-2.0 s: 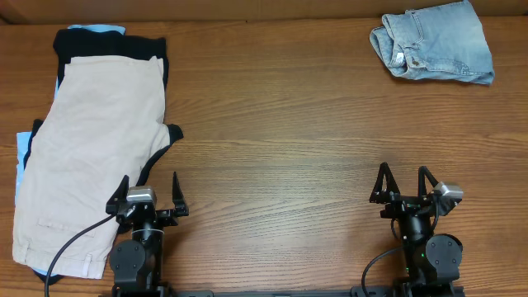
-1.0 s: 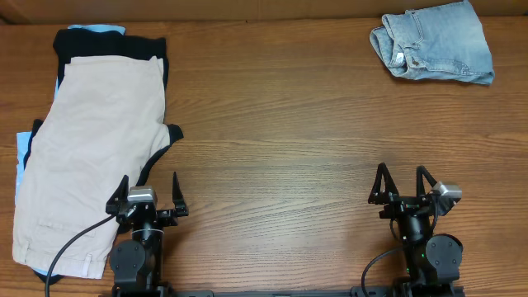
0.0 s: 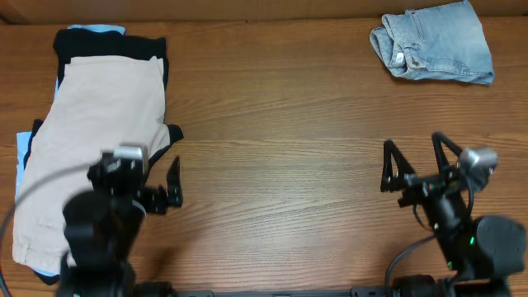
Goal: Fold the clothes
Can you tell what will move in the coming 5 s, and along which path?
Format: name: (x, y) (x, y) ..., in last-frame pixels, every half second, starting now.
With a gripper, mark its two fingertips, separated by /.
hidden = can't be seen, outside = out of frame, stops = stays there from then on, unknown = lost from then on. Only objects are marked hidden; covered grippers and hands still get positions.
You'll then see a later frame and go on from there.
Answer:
beige shorts: (89, 163) (89, 163) (89, 163) (89, 163) (94, 161) (115, 157) (194, 149) (272, 144) (288, 141) stops
black garment: (92, 144) (92, 144) (92, 144) (92, 144) (97, 143) (106, 139) (130, 126) (139, 125) stops
light blue garment: (76, 153) (76, 153) (76, 153) (76, 153) (79, 152) (87, 150) (112, 145) (118, 144) stops
robot's left gripper: (126, 150)/(177, 156) (140, 101)/(184, 107) (142, 117)/(180, 124) (147, 139)/(167, 142) (149, 127)/(149, 127) (195, 113)/(195, 114) (281, 98)/(281, 98) (346, 90)/(347, 90) (263, 110)/(300, 120) (207, 134)/(243, 134) (203, 144)/(237, 140)
robot's right gripper: (383, 139)/(430, 132) (360, 95)/(402, 97) (333, 118)/(358, 121) (333, 119)/(356, 122) (337, 118)/(355, 120) (348, 122)/(365, 126) (375, 113)/(391, 120) (405, 110)/(421, 121) (403, 115)/(422, 127) stops

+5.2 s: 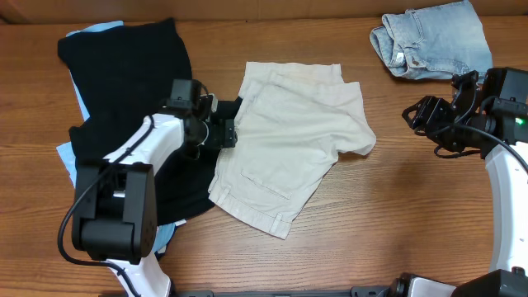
beige shorts: (289, 140) (289, 140) (289, 140) (288, 141) (288, 141) (288, 141) (288, 141) (288, 141) (283, 131) (281, 117) (291, 122)
black garment: (139, 125) (139, 126) (129, 129) (103, 135) (93, 139) stops
light blue garment: (118, 144) (118, 144) (107, 146) (80, 152) (68, 155) stops
robot's left gripper: (202, 143)/(235, 139) (202, 139)/(232, 131) (181, 140)/(208, 125) (129, 155)/(160, 139) (98, 136)/(136, 122) (196, 127)/(229, 137) (215, 154)/(231, 158) (230, 164)/(230, 164) (236, 123)/(236, 123) (265, 49)/(265, 49) (351, 113)/(351, 113)
robot's right gripper: (403, 114)/(423, 126) (405, 117)/(427, 130) (404, 118)/(427, 131) (405, 117)/(428, 130) (395, 116)/(418, 127) (386, 113)/(411, 123) (386, 113)/(411, 123) (386, 113)/(411, 123) (386, 113)/(411, 123) (383, 114)/(405, 123) (452, 68)/(478, 80)

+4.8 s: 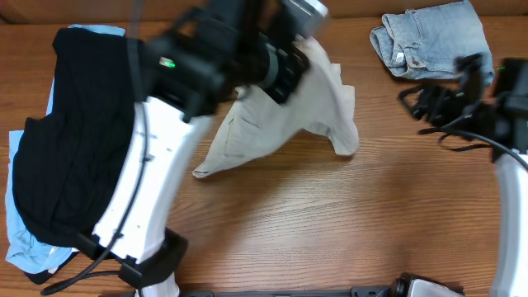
beige shorts: (285, 107) (299, 145) (308, 153) (308, 153) (308, 153) (308, 153) (309, 152) (309, 152) (309, 152) (309, 152) (317, 152)
robot's left gripper: (310, 69)/(310, 69) (367, 157)/(380, 176) (335, 111)/(365, 143) (202, 39)/(250, 48) (145, 44)/(191, 41) (139, 50)/(183, 44) (139, 50)/(183, 45) (170, 58)/(211, 60) (178, 66)/(218, 69) stops
robot's right gripper: (400, 96)/(421, 105) outside (521, 70)/outside (386, 46)/(422, 52) (288, 80)/(319, 74) (288, 100)/(299, 97) (357, 71)/(361, 71) (439, 69)/(452, 77) (347, 80)/(369, 90) (343, 98)/(348, 101) (421, 72)/(422, 72)

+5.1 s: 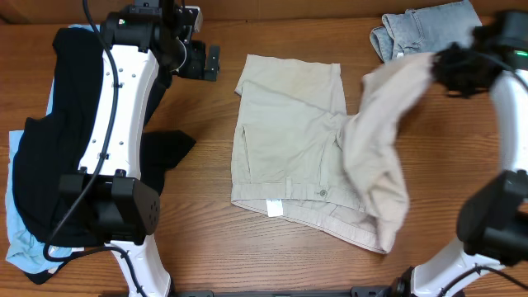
beige shorts: (319, 152) (337, 154) (337, 155) (326, 154) (304, 153) (290, 154) stops
robot's left gripper: (179, 67)/(219, 69) (210, 88)/(247, 95) (263, 153)/(293, 170) (241, 177)/(275, 187) (190, 167)/(222, 156) (190, 167)/(222, 157) (191, 167)/(224, 158) stops
robot's right gripper: (442, 70)/(443, 71) (489, 81)/(511, 114) (463, 73)/(485, 106) (457, 72)/(480, 104) (418, 57)/(445, 78) (307, 49)/(337, 51) (286, 86)/(309, 86) (303, 79)/(306, 80) (341, 35)/(351, 40) (286, 73)/(302, 74) (301, 79)/(314, 80)

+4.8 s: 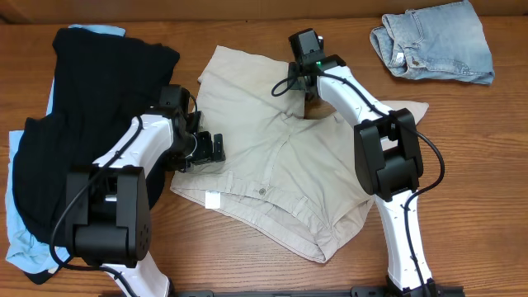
beige shorts: (290, 154) (290, 154) (290, 153) (298, 152) (299, 152) (299, 152) (299, 152) (288, 149) (255, 133) (243, 127) (242, 126)
robot's left gripper: (192, 167)/(225, 160) (192, 167)/(225, 160) (191, 167)/(225, 160) (193, 165)/(227, 159) (193, 163)/(227, 160) (245, 150)/(280, 163) (248, 182)/(281, 200) (234, 191)/(267, 208) (181, 164)/(217, 170) (160, 120)/(199, 131) (181, 84)/(225, 91)
robot's right gripper: (298, 77)/(314, 78) (302, 83)/(302, 83) (309, 73)/(309, 73) (350, 35)/(350, 35) (359, 39)/(391, 52) (431, 21)/(475, 45) (432, 34)/(475, 59) (428, 36)/(470, 62) (411, 54)/(449, 77) (386, 85)/(420, 107) (361, 110)/(386, 126)

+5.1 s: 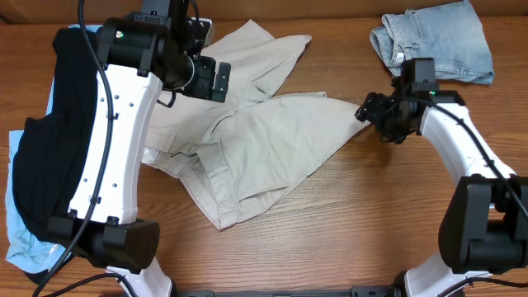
beige shorts: (242, 126) (242, 126) (243, 125) (248, 121) (252, 120) (254, 120) (253, 120) (253, 120) (253, 120) (259, 114) (264, 109)
robot's left gripper: (182, 83)/(227, 89) (183, 91)/(227, 97) (182, 93)/(226, 98) (181, 94)/(225, 100) (186, 97)/(230, 104) (238, 161)/(275, 178) (264, 206)/(295, 233) (257, 212)/(281, 234) (260, 212)/(261, 213) (235, 173)/(235, 173) (188, 153)/(189, 153)
robot's right gripper: (357, 114)/(379, 128) (357, 113)/(374, 124) (359, 113)/(359, 113) (376, 60)/(376, 60) (380, 142)/(380, 142) (400, 130)/(400, 130) (398, 130)/(398, 130) (398, 130)/(398, 130) (398, 130)/(398, 130) (414, 114)/(414, 114) (433, 123)/(433, 123)

